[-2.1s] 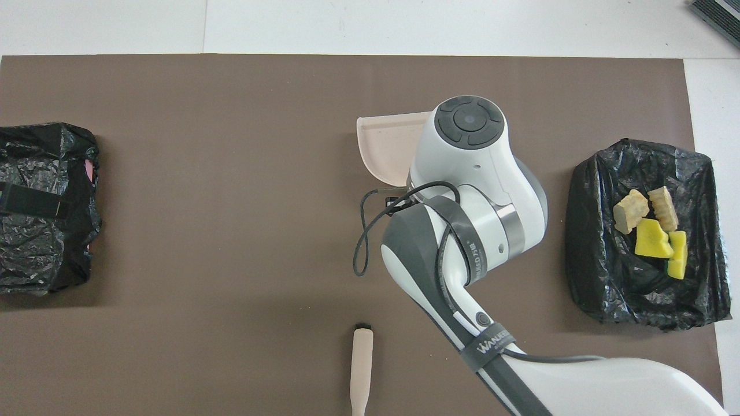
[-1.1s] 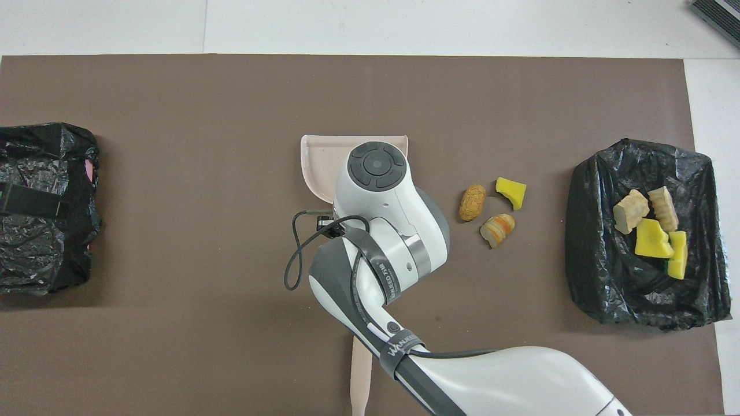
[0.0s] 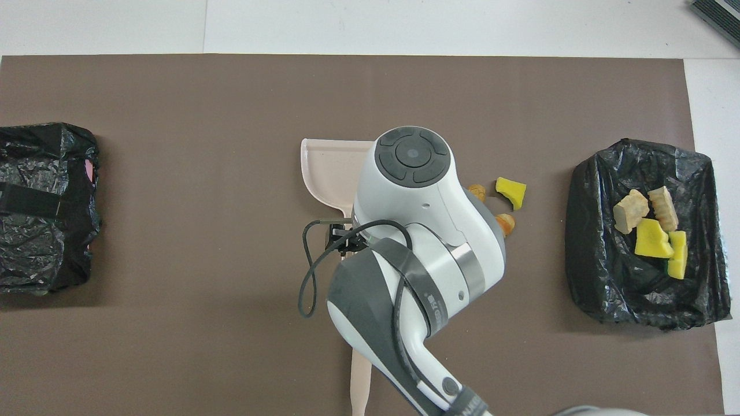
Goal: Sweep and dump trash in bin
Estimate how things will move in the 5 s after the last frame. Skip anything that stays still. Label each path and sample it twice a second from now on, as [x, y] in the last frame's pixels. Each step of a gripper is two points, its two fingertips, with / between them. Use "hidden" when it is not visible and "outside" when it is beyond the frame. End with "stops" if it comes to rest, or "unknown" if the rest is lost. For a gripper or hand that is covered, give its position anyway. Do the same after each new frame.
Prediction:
beige hand brush with black bristles: [361, 385] [361, 385] [361, 385] [361, 385] [361, 385] [361, 385] [363, 384] [372, 380] [377, 371] [373, 367] [369, 364]
robot's left gripper: [59, 209]/outside [59, 209]/outside [59, 209]/outside [59, 209]/outside [70, 214]/outside [187, 207]/[124, 194] [306, 210]/[251, 205] [359, 216]/[312, 215] [363, 221]/[318, 220] [370, 228]/[328, 226] [367, 228]/[331, 226]
robot's right gripper: [396, 252]/[346, 250] [412, 338]/[355, 339] [403, 409]/[351, 402] outside/[343, 413] outside outside outside outside outside [365, 414]/[361, 413] outside/[351, 415]

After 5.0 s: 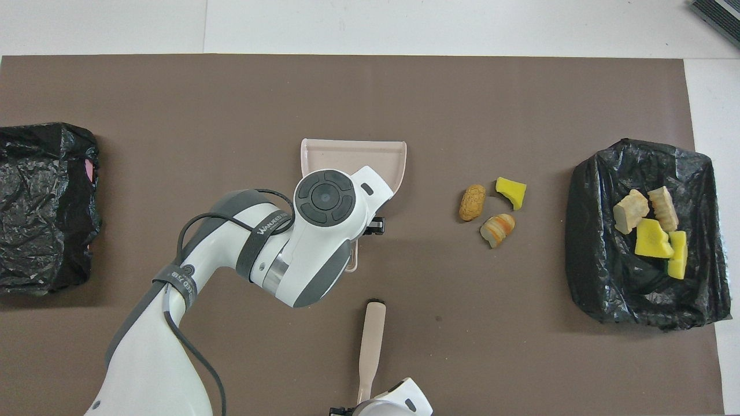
beige dustpan: [353, 191] [351, 191] [347, 187] [334, 178] [317, 169] [321, 188] [331, 197] [342, 209] [344, 218] [345, 227] [344, 232]
beige hand brush with black bristles: [369, 364] [370, 364] [370, 364] [370, 364] [371, 364] [426, 317] [484, 264] [535, 221] [537, 213] [516, 224] [487, 235]
brown nugget: [472, 202] [472, 202] [472, 202] [472, 202] [472, 202] [472, 202] [472, 202] [472, 202] [472, 202] [465, 202] [445, 199]
yellow sponge piece: [511, 192] [511, 192] [511, 192] [511, 192] [511, 192] [511, 192] [511, 192] [511, 192] [510, 192] [495, 201] [465, 209]
striped croissant piece: [497, 230] [497, 230] [497, 230] [497, 230] [497, 230] [497, 230] [497, 230] [497, 230] [497, 230] [491, 238] [484, 248]
robot's left gripper: [367, 228]/[331, 226] [357, 228]/[341, 227] [348, 225]/[334, 224] [320, 215]/[306, 210] [286, 205]/[276, 195] [281, 212]/[275, 199] [286, 216]/[281, 202] [296, 223]/[293, 208] [299, 228]/[297, 214] [301, 237]/[299, 223] [296, 243]/[294, 229]
robot's right gripper: outside/[351, 415] outside/[345, 414] outside/[342, 414] outside outside [429, 375]/[416, 374] [499, 312]/[485, 313] [555, 264]/[541, 267] [560, 247]/[547, 250] [541, 259]/[529, 262] [506, 277]/[495, 278]

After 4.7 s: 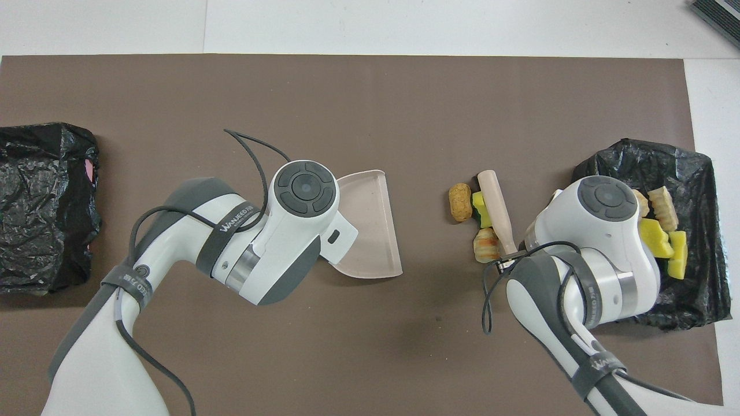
beige dustpan: [345, 230] [343, 233] [341, 236] [341, 236] [340, 237] [340, 237] [339, 237] [338, 240] stops
beige hand brush with black bristles: [503, 232] [474, 237] [445, 243] [426, 247] [424, 246] [488, 238] [535, 241] [518, 273] [474, 282] [425, 287] [394, 285]
brown nugget: [460, 202] [433, 197] [405, 192] [391, 188] [383, 191] [383, 191] [383, 191] [384, 193] [395, 199] stops
yellow sponge piece: [483, 208] [449, 210] [415, 211] [390, 219] [377, 229] [377, 229] [377, 229] [376, 231] [376, 240] [369, 244] [362, 245]
striped croissant piece: [487, 245] [482, 250] [478, 255] hidden [476, 255] [477, 256] [478, 257] [478, 257] [442, 265] [390, 269] [360, 271]
robot's left gripper: [299, 240]/[297, 226] [294, 245]/[292, 231] [293, 247]/[291, 233] [293, 247]/[291, 233] [293, 247]/[291, 233] [293, 246]/[291, 232] [294, 247]/[292, 233] [291, 256]/[289, 238] [291, 255]/[289, 240] [286, 250]/[285, 235] [284, 251]/[283, 236]
robot's right gripper: [523, 269]/[511, 272] [485, 280]/[475, 280] [454, 286]/[444, 286] [418, 298]/[409, 297] [432, 297]/[425, 295] [503, 285]/[493, 287] [561, 281]/[548, 284] [541, 319]/[528, 321] [490, 325]/[478, 325] [432, 334]/[422, 333] [396, 336]/[386, 335]

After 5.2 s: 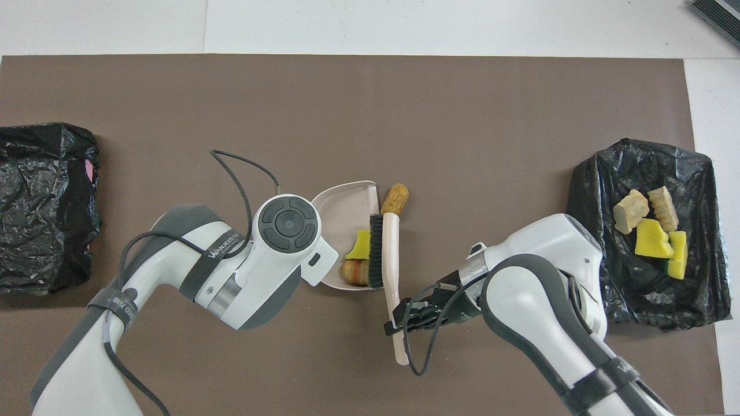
beige dustpan: [332, 240] [326, 238] [323, 235] [319, 233] [319, 233] [319, 233] [319, 233] [319, 233] [316, 230] [296, 214] [247, 196]
beige hand brush with black bristles: [390, 283] [446, 235] [445, 216] [400, 241] [377, 256] [371, 259] [365, 260] [375, 264] [426, 266] [415, 304] [398, 342]
brown nugget: [394, 201] [394, 201] [394, 201] [374, 214] [336, 225] [330, 226] [329, 225] [327, 225] [326, 224] [308, 209] [261, 193]
yellow sponge piece: [360, 245] [354, 243] [352, 236] [349, 233] [328, 242] [323, 245] [323, 245] [321, 245] [318, 243] [295, 226] [244, 210]
striped croissant piece: [357, 272] [354, 268] [353, 261] [350, 259] [348, 260] [348, 260] [343, 261] [339, 261] [337, 260] [318, 246] [272, 234]
robot's left gripper: [281, 251]/[280, 237] [275, 251]/[272, 236] [273, 250]/[270, 236] [270, 249]/[267, 235] [270, 249]/[267, 235] [270, 249]/[267, 235] [270, 249]/[267, 235] [270, 249]/[267, 235] [268, 246]/[265, 232] [246, 227]/[244, 212] [189, 208]/[189, 192]
robot's right gripper: [397, 332]/[388, 331] [460, 280]/[450, 282] [466, 251]/[455, 254] [423, 279]/[411, 283] [400, 294]/[388, 297] [392, 298]/[380, 302] [388, 299]/[376, 303] [389, 301]/[377, 304] [449, 302]/[435, 304] [433, 362]/[419, 363] [403, 397]/[390, 397]

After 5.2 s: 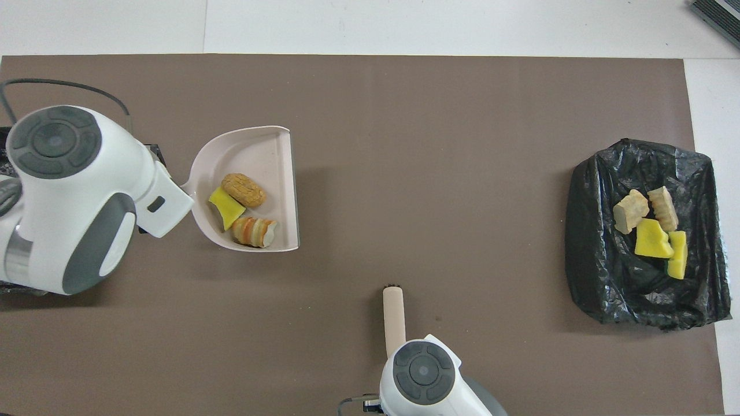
beige dustpan: [229, 191] [105, 180] [0, 183] [0, 188] hidden hidden hidden hidden hidden [43, 154] [163, 150]
brown nugget: [243, 190] [120, 178] [7, 181] hidden hidden hidden [32, 237] stops
yellow sponge piece: [225, 207] [102, 197] [0, 203] hidden hidden hidden hidden hidden hidden hidden hidden
striped croissant piece: [254, 231] [135, 221] [23, 226] hidden hidden [32, 186] [45, 181] [47, 181] [47, 181] hidden [47, 181]
robot's left gripper: [163, 203]/[163, 186] [20, 190]/[18, 172] outside outside outside outside outside outside outside outside [115, 178]/[105, 163]
robot's right gripper: [407, 407]/[393, 408] [410, 410]/[397, 411] [406, 411]/[394, 411] [414, 407]/[386, 408] [420, 342]/[374, 341] [485, 265]/[436, 260] [590, 221]/[533, 214] [673, 218]/[606, 210] [701, 213]/[633, 209] [709, 210]/[640, 214] [717, 223]/[647, 226]

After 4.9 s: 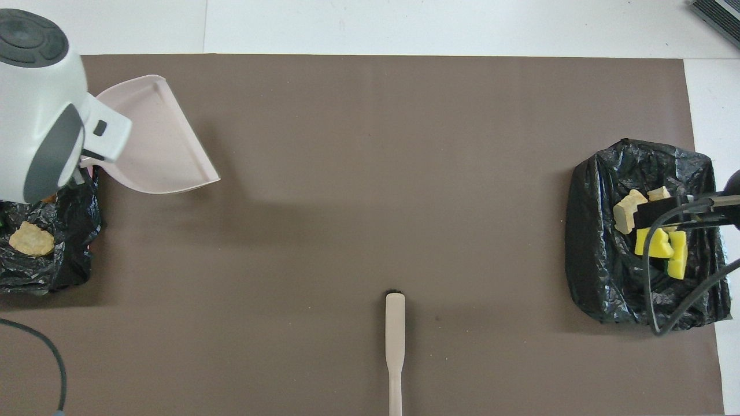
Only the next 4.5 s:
beige dustpan: [134, 148] [245, 155] [315, 163] [357, 170] [371, 168] stops
robot's left gripper: [69, 173]/[60, 157] [220, 196]/[206, 186] [303, 205]/[288, 200] [360, 213]/[345, 212] [379, 205]/[364, 205] [383, 205]/[366, 205] [390, 196]/[348, 197] [316, 174]/[267, 178] [202, 183]/[146, 180] [83, 195]/[17, 185]
robot's right gripper: [711, 215]/[641, 218] [728, 224]/[657, 225] outside/[671, 220] [728, 225]/[658, 225] [730, 227]/[661, 228] outside/[671, 229] stops

